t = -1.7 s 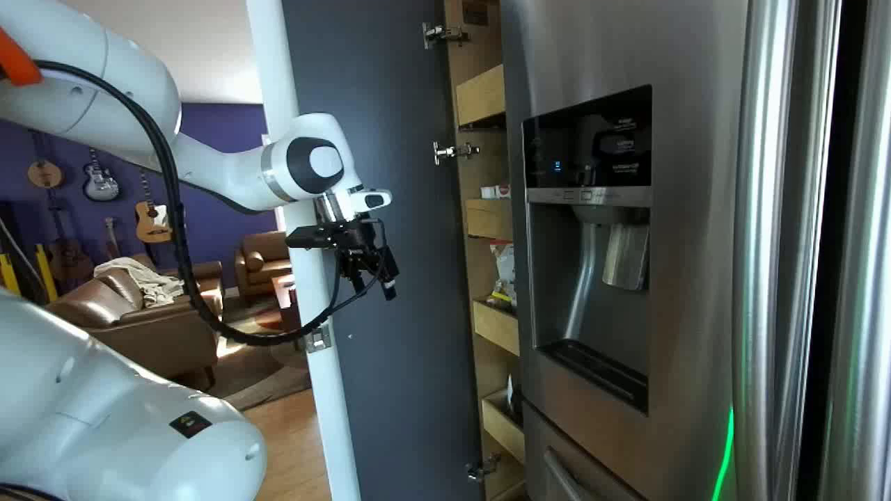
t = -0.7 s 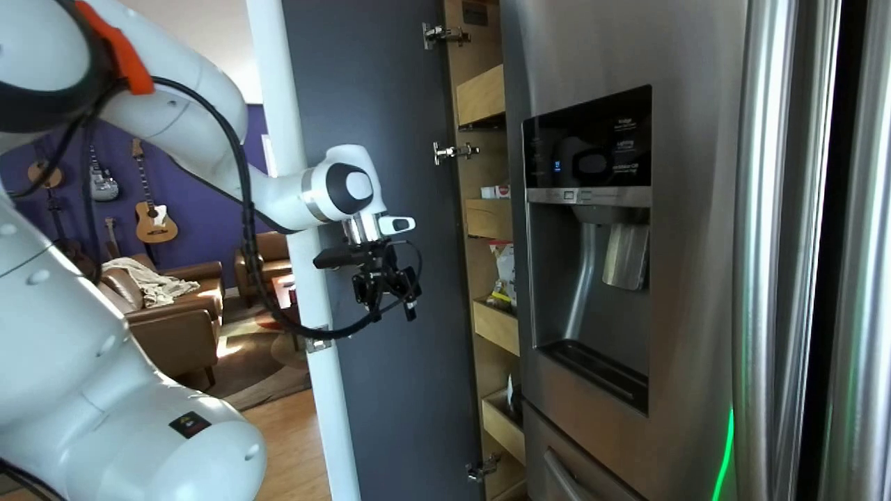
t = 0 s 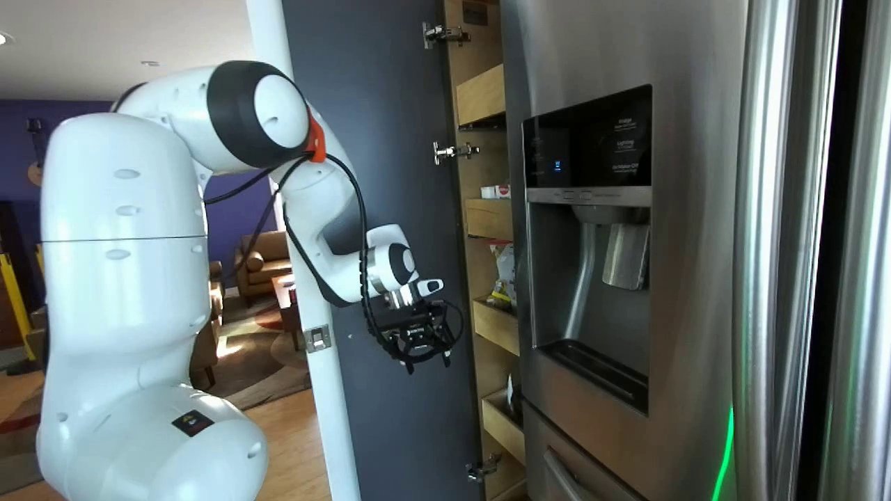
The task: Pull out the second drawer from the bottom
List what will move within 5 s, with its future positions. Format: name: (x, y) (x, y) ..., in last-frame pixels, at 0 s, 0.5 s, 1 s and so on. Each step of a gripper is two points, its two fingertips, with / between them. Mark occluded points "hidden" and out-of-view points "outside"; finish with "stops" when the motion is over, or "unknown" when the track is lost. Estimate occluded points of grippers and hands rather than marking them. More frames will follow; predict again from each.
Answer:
wooden pull-out drawer: (510, 426) (510, 426) (510, 426) (510, 426) (510, 426) (510, 426) (510, 426) (510, 426) (509, 431) (505, 439) (490, 453)
gripper: (448, 365)/(414, 372) (465, 386)/(433, 395) (467, 386)/(435, 395) (479, 396)/(449, 408) (497, 414)/(469, 430) (511, 415)/(487, 434) (519, 419)/(497, 439) (516, 429)/(495, 449) (511, 432)/(489, 448) (503, 436)/(481, 450) (467, 467)/(441, 472)

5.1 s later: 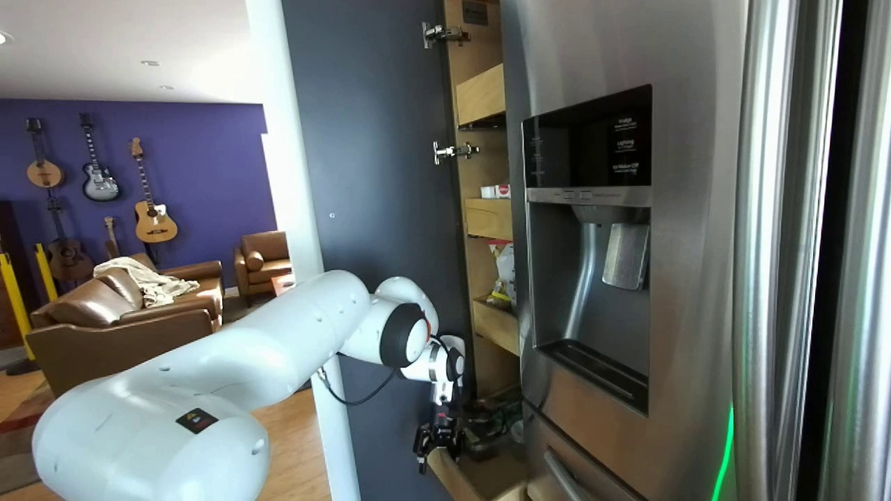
wooden pull-out drawer: (484, 458) (474, 462) (479, 459) (479, 459) (479, 459) (479, 459) (479, 459) (479, 459) (477, 460) (474, 462) (466, 465)
gripper: (452, 473)/(425, 475) (427, 482)/(398, 476) (436, 462)/(405, 460) (446, 457)/(414, 453) (472, 450)/(439, 440) (472, 449)/(439, 438) (456, 456)/(432, 437) (465, 466)/(448, 444) (459, 480)/(441, 458) (443, 487)/(426, 464) (425, 492)/(408, 469)

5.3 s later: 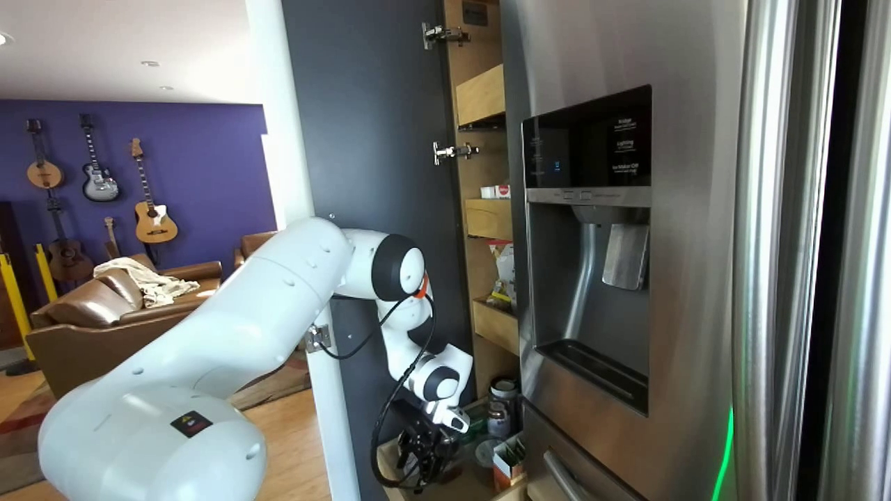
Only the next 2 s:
gripper: (418, 493)/(401, 470) (433, 475)/(415, 453) (436, 439)/(416, 419) (435, 419)/(413, 399) (448, 389)/(421, 373)

